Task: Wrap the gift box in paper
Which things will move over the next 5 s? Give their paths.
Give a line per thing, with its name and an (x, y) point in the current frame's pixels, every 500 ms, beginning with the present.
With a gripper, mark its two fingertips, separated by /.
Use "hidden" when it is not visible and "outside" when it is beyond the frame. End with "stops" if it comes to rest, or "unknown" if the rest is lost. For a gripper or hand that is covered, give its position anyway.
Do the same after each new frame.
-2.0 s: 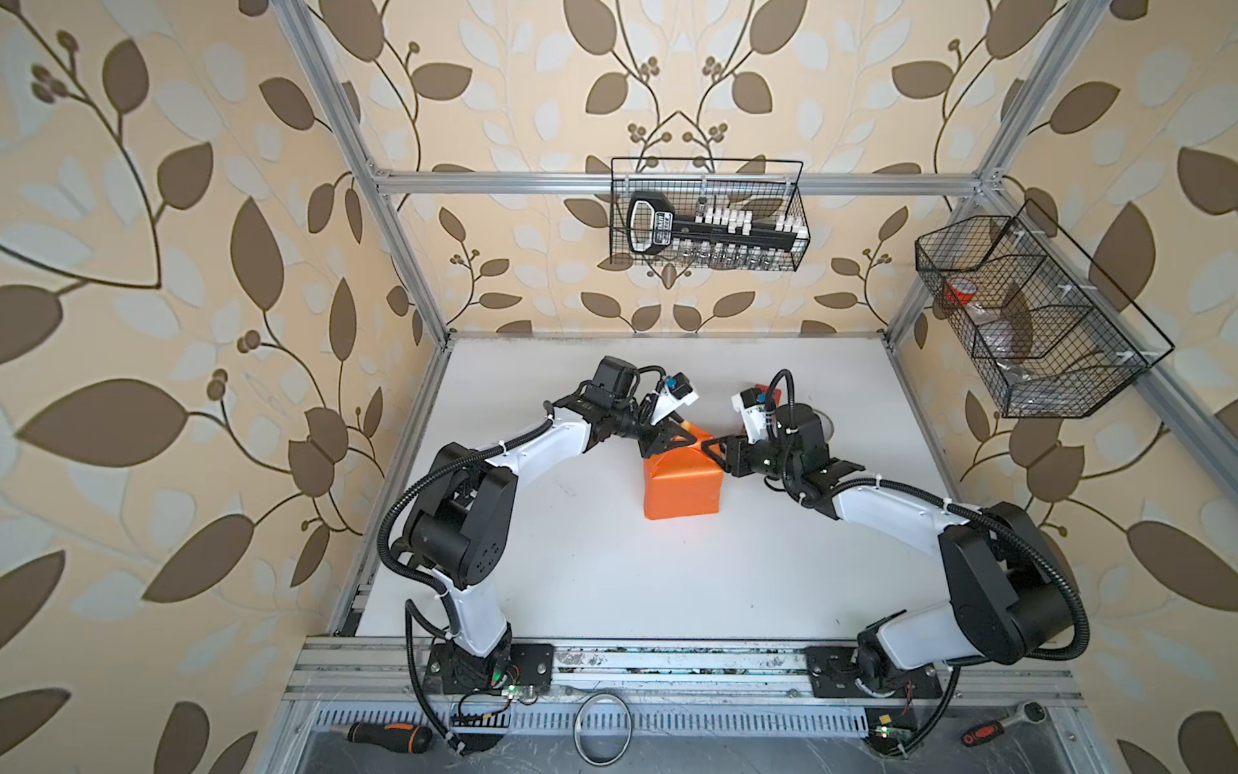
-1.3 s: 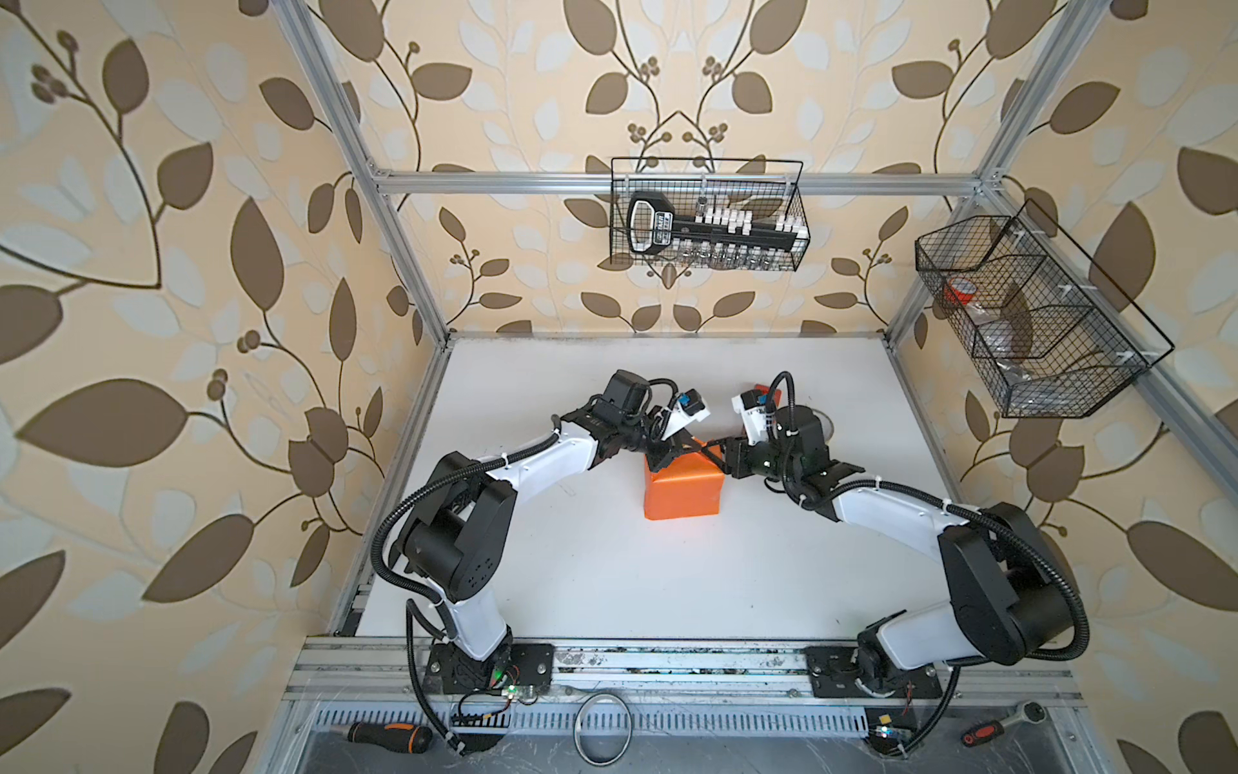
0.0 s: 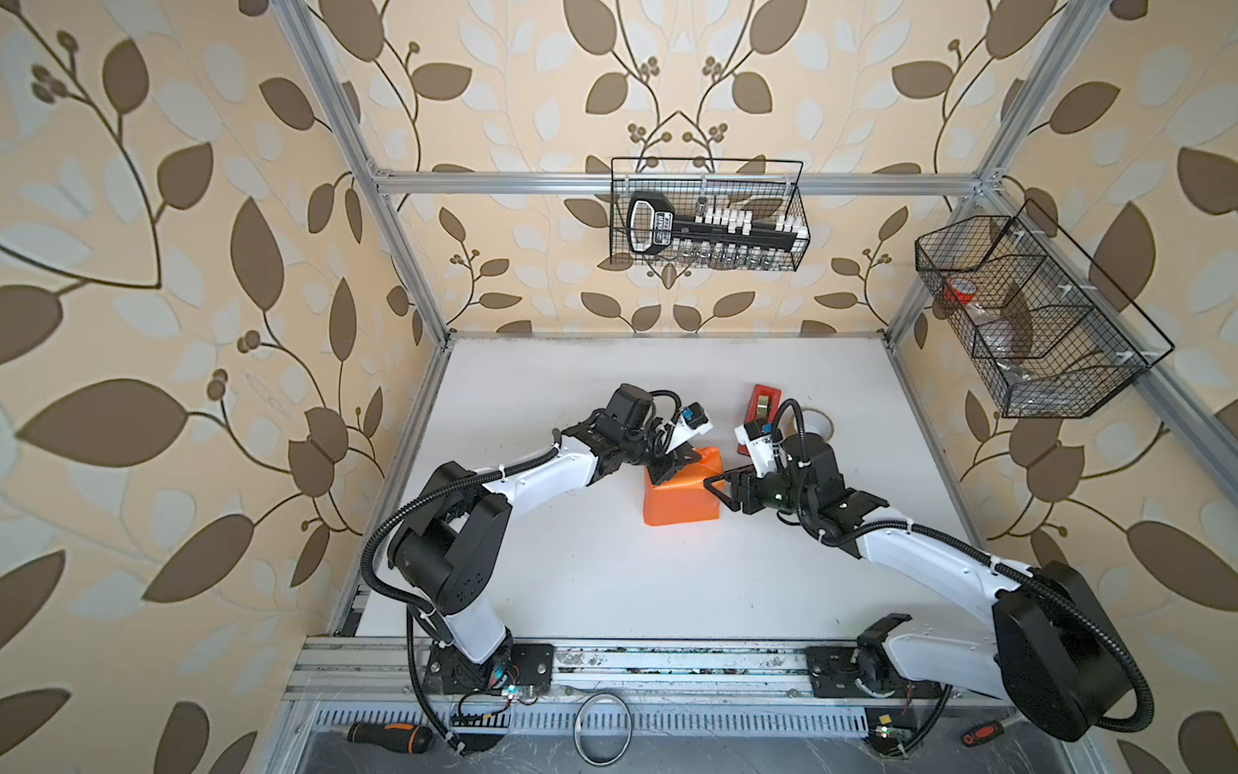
left gripper: (702, 459)/(694, 451) (698, 459)/(693, 451) (702, 482)/(698, 464) (704, 490)/(698, 468) (704, 490)/(698, 468) (701, 483)/(696, 457) (667, 451)/(677, 432) (671, 457)/(677, 441) (674, 464)/(677, 451) stops
right gripper: (704, 484)/(706, 478) (702, 484)/(704, 478) (702, 484)/(704, 478) (708, 455)/(712, 447) (704, 455)/(710, 445) (704, 459)/(708, 451) (704, 459)/(706, 451) (725, 447)/(727, 440) (745, 435)/(747, 429) (766, 424)/(768, 418) (761, 423)/(763, 417)

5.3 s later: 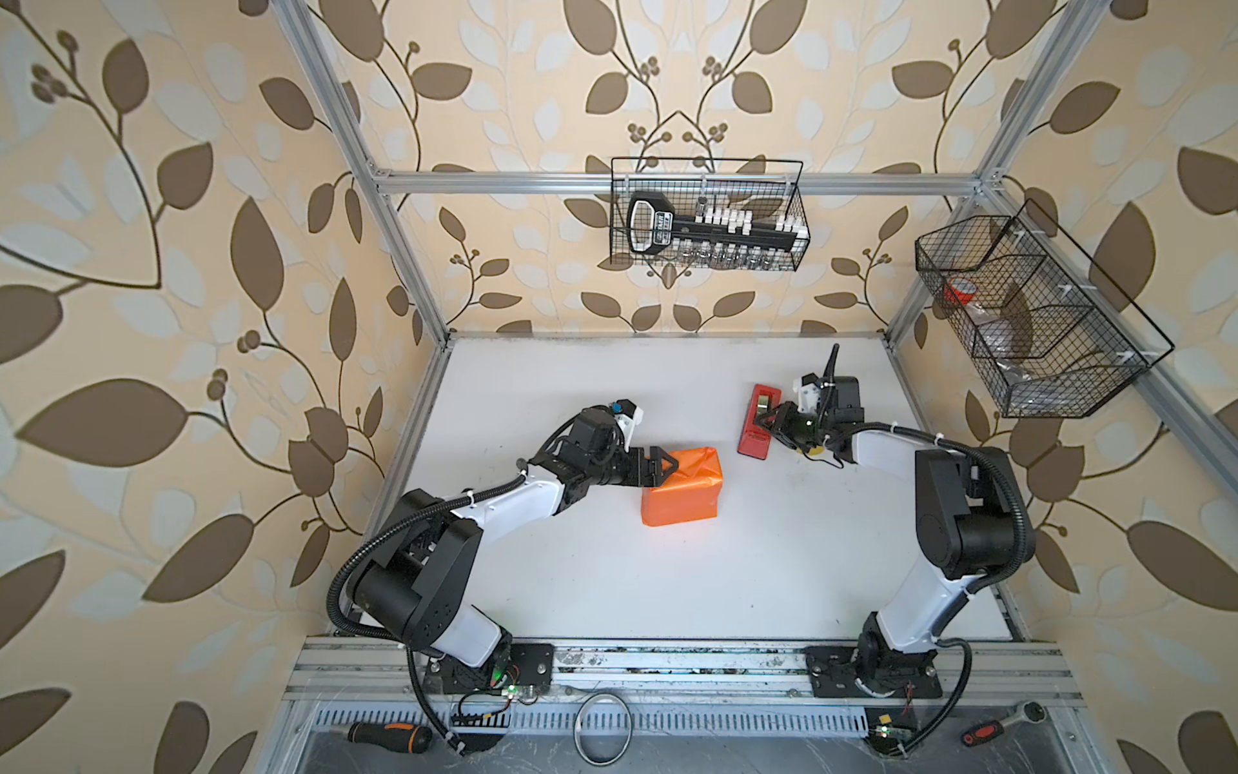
right gripper: (758, 422)/(760, 416) (757, 424)/(759, 418) (754, 424)/(756, 418) (754, 422)/(756, 418) (750, 449)/(752, 445) (753, 450)/(755, 446) (761, 458)/(763, 453) (764, 444)/(766, 440) (688, 459)/(690, 454) (685, 468)/(687, 464) (685, 470)/(687, 466)

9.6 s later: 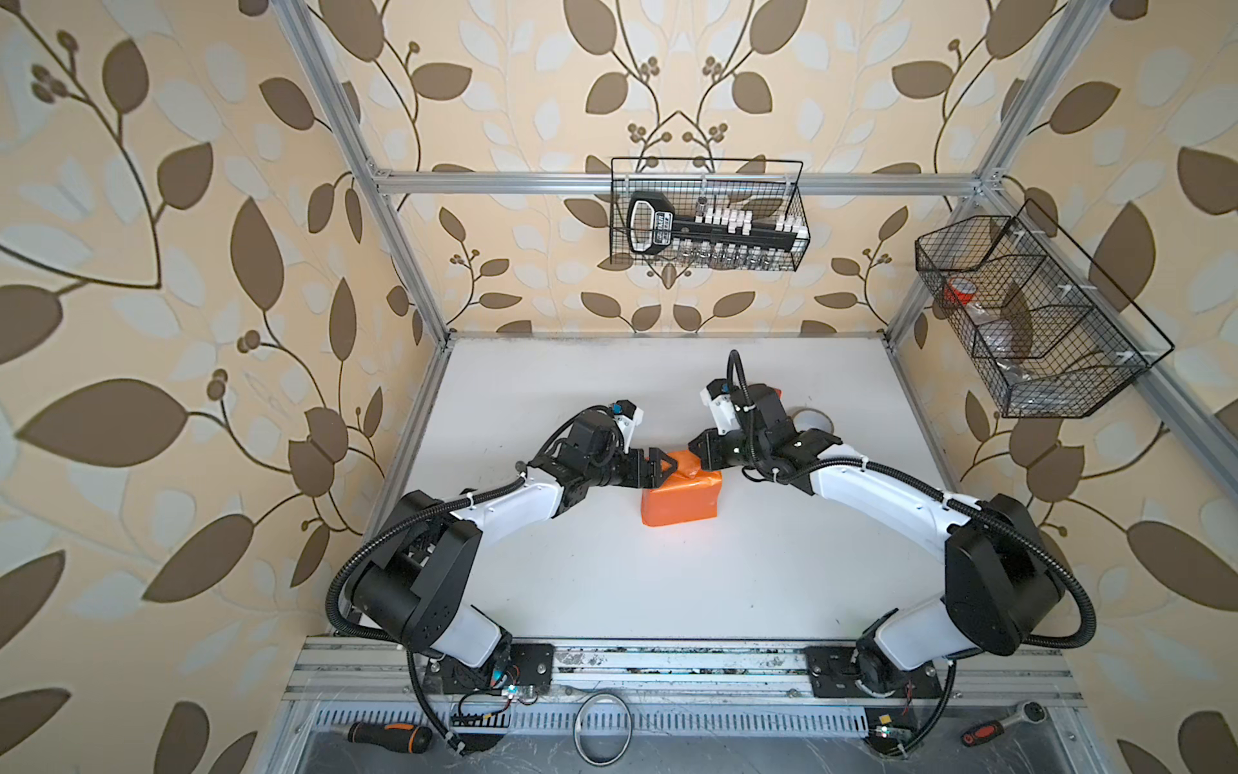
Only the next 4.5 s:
orange paper-wrapped gift box: (681, 486) (681, 486) (680, 481) (675, 464) (672, 434) stops
left gripper: (677, 470)/(677, 461) (666, 476)/(668, 464) (657, 477)/(662, 462) (656, 465)/(662, 446) (628, 457)/(633, 428) (573, 468)/(575, 439) (555, 477)/(557, 448) stops
right gripper: (687, 447)/(689, 441) (698, 477)/(714, 470) (705, 491)/(727, 483) (700, 461)/(702, 452) (742, 449)/(738, 422) (804, 477)/(807, 451) (811, 475)/(820, 445) (802, 484)/(810, 451) stops

